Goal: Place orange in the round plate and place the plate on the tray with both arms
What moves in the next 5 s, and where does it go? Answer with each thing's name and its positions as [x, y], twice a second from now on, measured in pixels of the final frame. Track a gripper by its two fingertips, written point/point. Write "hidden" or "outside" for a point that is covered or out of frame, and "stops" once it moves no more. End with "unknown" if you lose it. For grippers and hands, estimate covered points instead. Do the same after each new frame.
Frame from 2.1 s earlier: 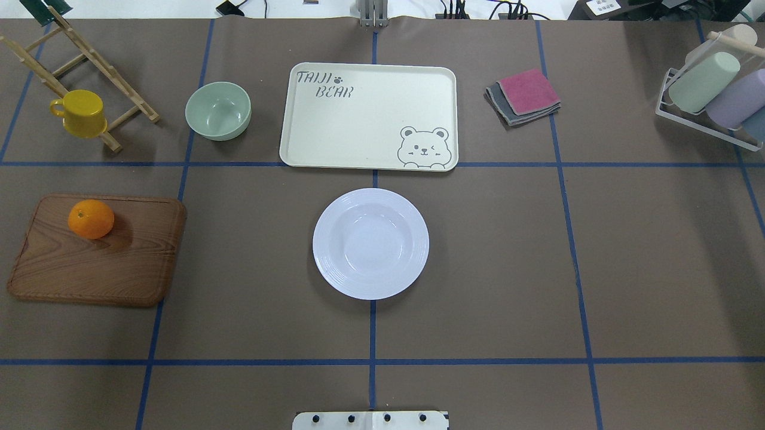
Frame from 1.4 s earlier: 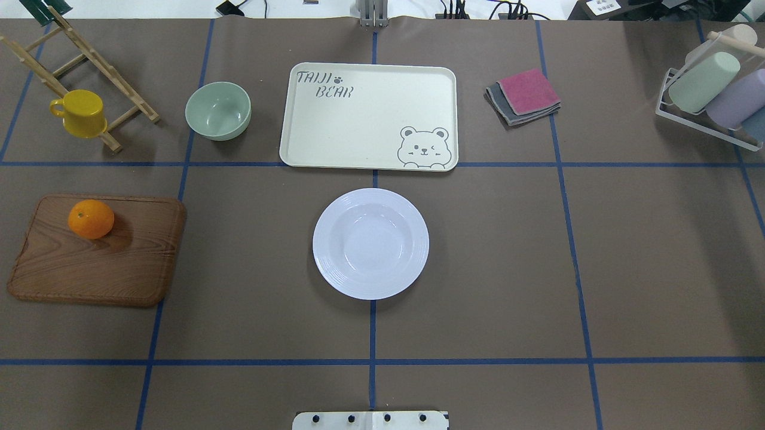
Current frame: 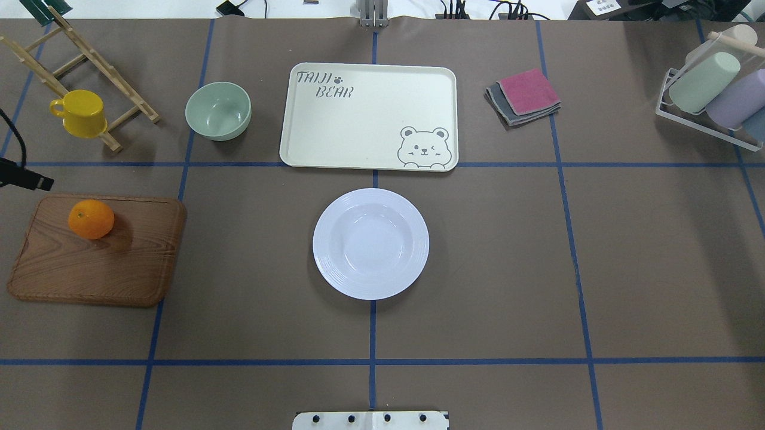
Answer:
orange: [91, 219] [91, 219] [92, 219] [94, 220] [105, 212] [160, 193] [247, 198] [346, 219] [365, 231] [374, 239] [374, 240]
robot's left gripper: [10, 169]/[48, 185] [56, 199]/[94, 215] [66, 213]/[103, 229] [73, 215]/[109, 230] [89, 209]/[117, 223] [133, 184]/[164, 195] [239, 196]/[274, 203] [331, 217]/[367, 221] [355, 232]/[390, 236] [352, 233]/[397, 240] [257, 183]/[302, 197]

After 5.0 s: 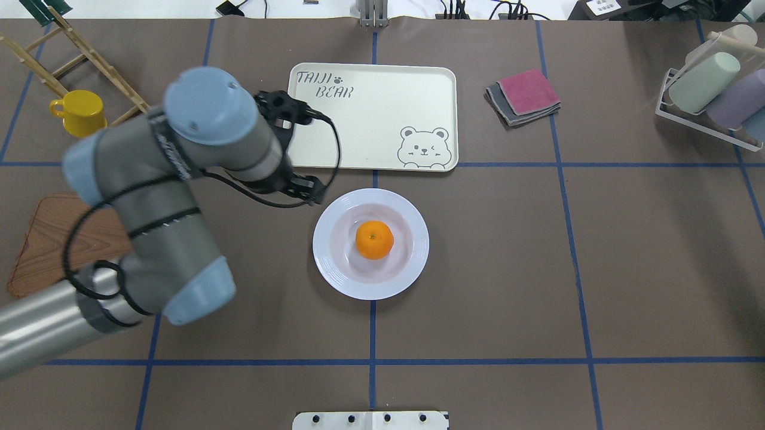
orange: [374, 240] [374, 240] [374, 240] [374, 240] [374, 240] [374, 240] [374, 240] [374, 240] [368, 233] [362, 224] [348, 199]
white round plate: [371, 242] [371, 242] [371, 242] [371, 242] [371, 242] [371, 242] [371, 242] [371, 242] [365, 237] [359, 229] [355, 211]
robot's left gripper: [268, 188]/[314, 201] [83, 130]/[123, 158] outside outside outside outside outside outside outside stops
robot's right gripper: outside [753, 162]/outside [636, 160]/[680, 161] [565, 177]/[605, 191] [502, 202]/[537, 226] [449, 240]/[477, 268] [407, 249]/[430, 276] [394, 251]/[417, 276] [393, 250]/[408, 267] [398, 250]/[403, 255] [394, 227]/[395, 229]

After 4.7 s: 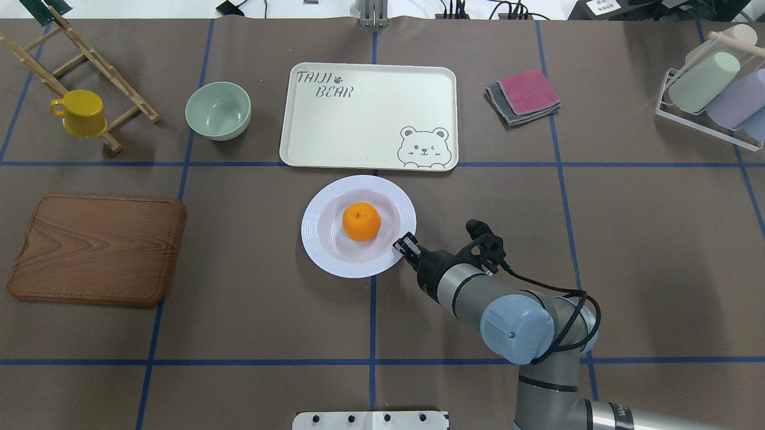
orange: [361, 221] [341, 187] [343, 139] [349, 94] [365, 79] [366, 83] [371, 87] stops
white round plate: [359, 226] [352, 203] [353, 154] [357, 107] [371, 92] [371, 99] stops
robot's right gripper: [397, 243]/[401, 248] [392, 216]/[393, 218] [390, 167]/[390, 169] [388, 120]/[388, 122] [397, 105]/[399, 108] [391, 107]/[406, 127] [405, 122]/[444, 140] [436, 128]/[480, 137] [485, 121]/[530, 125] [572, 121]/[618, 111] [705, 139]/[746, 113]

